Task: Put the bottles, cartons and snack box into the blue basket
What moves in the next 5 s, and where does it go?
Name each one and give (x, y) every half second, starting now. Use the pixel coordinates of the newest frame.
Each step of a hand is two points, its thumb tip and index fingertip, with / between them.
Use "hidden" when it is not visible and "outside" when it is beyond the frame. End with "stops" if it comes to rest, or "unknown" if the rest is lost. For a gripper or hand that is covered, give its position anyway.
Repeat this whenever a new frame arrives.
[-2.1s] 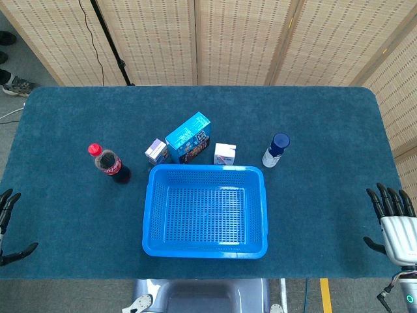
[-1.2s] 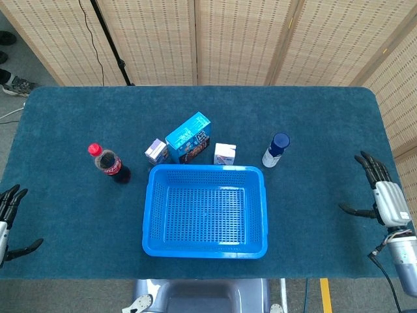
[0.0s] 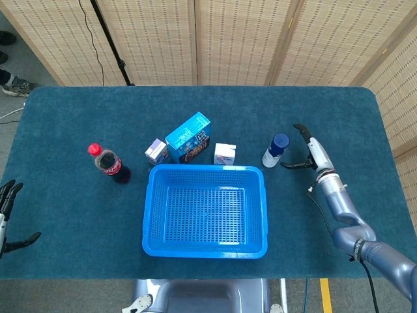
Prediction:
white bottle with dark blue cap: (276, 150) (276, 150) (277, 150) (270, 152) (250, 162) (238, 209) (235, 229) (230, 231) (235, 230) stops
left robot hand: (40, 233)/(23, 183) (38, 231)/(19, 182) (37, 233)/(17, 183) (36, 234)/(15, 184) (35, 235)/(13, 185) (36, 236)/(15, 186) (38, 238)/(19, 188) (38, 238)/(18, 188) (35, 234)/(13, 184) (32, 217)/(6, 169) (60, 189)/(40, 138)
right robot hand: (281, 164)/(294, 125) (269, 162)/(281, 128) (268, 160)/(278, 138) (259, 162)/(269, 142) (238, 174)/(243, 152) (232, 222)/(233, 196) (233, 242)/(227, 217) (236, 248)/(222, 215) (256, 237)/(239, 189) (318, 216)/(311, 168) (346, 227)/(349, 180)

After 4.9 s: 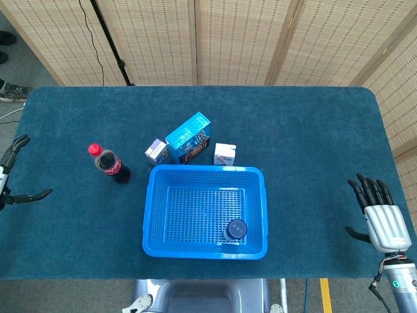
cola bottle with red cap: (111, 165) (111, 165) (111, 165) (103, 155) (98, 159) (134, 183) (185, 205) (197, 215) (200, 226) (196, 228) (197, 229)
left robot hand: (52, 190)/(29, 138) (93, 184)/(81, 136) (114, 181)/(104, 138) (102, 166)/(98, 137) (95, 172)/(97, 143) (129, 198)/(140, 167) (178, 219)/(192, 191) (189, 227)/(203, 200) (192, 240)/(207, 209) (172, 244)/(183, 196) (118, 200)/(118, 153)
right robot hand: (345, 228)/(349, 181) (348, 224)/(351, 177) (347, 222)/(350, 175) (345, 222)/(348, 176) (342, 224)/(345, 177) (339, 225)/(340, 179) (338, 226)/(339, 180) (337, 226)/(339, 180) (337, 226)/(338, 180) stops

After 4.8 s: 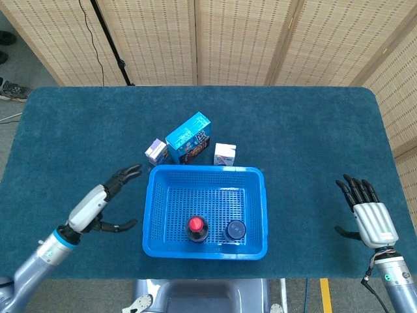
purple juice carton: (157, 152) (157, 152) (157, 152) (157, 152) (155, 150) (151, 149) (139, 152) (135, 174) (162, 203) (173, 214) (178, 214)
left robot hand: (136, 221)/(141, 172) (92, 169)/(83, 124) (121, 160)/(117, 123) (149, 158)/(147, 124) (152, 153)/(153, 130) (153, 149)/(155, 135) (140, 151)/(145, 139) (134, 175)/(143, 161) (163, 205)/(173, 193) (177, 218)/(186, 206) (178, 228)/(191, 198)
right robot hand: (335, 227)/(336, 181) (334, 228)/(334, 182) (336, 226)/(338, 179) (336, 226)/(337, 179) (336, 226)/(336, 180) (335, 227)/(336, 181) (332, 228)/(333, 182) (329, 229)/(329, 183) stops

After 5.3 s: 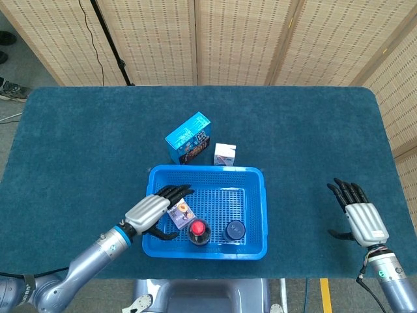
blue cookie box: (189, 139) (189, 139) (189, 139) (189, 139) (187, 136) (190, 129) (189, 160) (193, 181) (210, 201) (223, 207) (225, 208)
left robot hand: (178, 234)/(194, 191) (157, 183)/(156, 132) (180, 155)/(175, 106) (191, 150)/(188, 106) (189, 138)/(187, 108) (188, 132)/(189, 100) (185, 166)/(198, 129) (189, 186)/(207, 155) (205, 209)/(226, 176) (187, 200)/(204, 153) (122, 184)/(126, 134)
right robot hand: (328, 230)/(327, 185) (328, 231)/(326, 185) (333, 226)/(333, 181) (335, 224)/(338, 177) (335, 224)/(338, 177) (333, 226)/(334, 179) (329, 227)/(329, 182) (328, 228)/(328, 183) (330, 227)/(330, 182) (336, 221)/(336, 176) (329, 197)/(325, 152)

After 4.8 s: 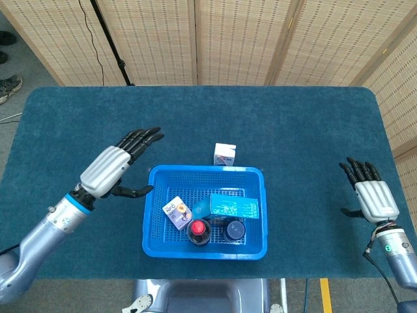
white drink carton: (224, 156) (224, 156) (224, 156) (224, 156) (224, 156) (224, 155) (224, 153) (225, 148) (227, 163) (235, 183) (238, 193)
left robot hand: (152, 187)/(164, 136) (76, 180)/(69, 130) (38, 191)/(17, 143) (34, 194)/(11, 149) (33, 196)/(9, 151) (32, 197)/(10, 152) (32, 195)/(9, 151) (32, 196)/(9, 151) (32, 198)/(10, 153) (31, 199)/(8, 154) (33, 202)/(11, 156)
right robot hand: (341, 209)/(339, 164) (312, 179)/(304, 135) (267, 162)/(257, 118) (237, 158)/(226, 115) (230, 162)/(219, 120) (225, 162)/(216, 125) (222, 159)/(219, 135) (223, 154)/(221, 135) (225, 169)/(221, 149) (233, 188)/(226, 170) (257, 187)/(235, 146)

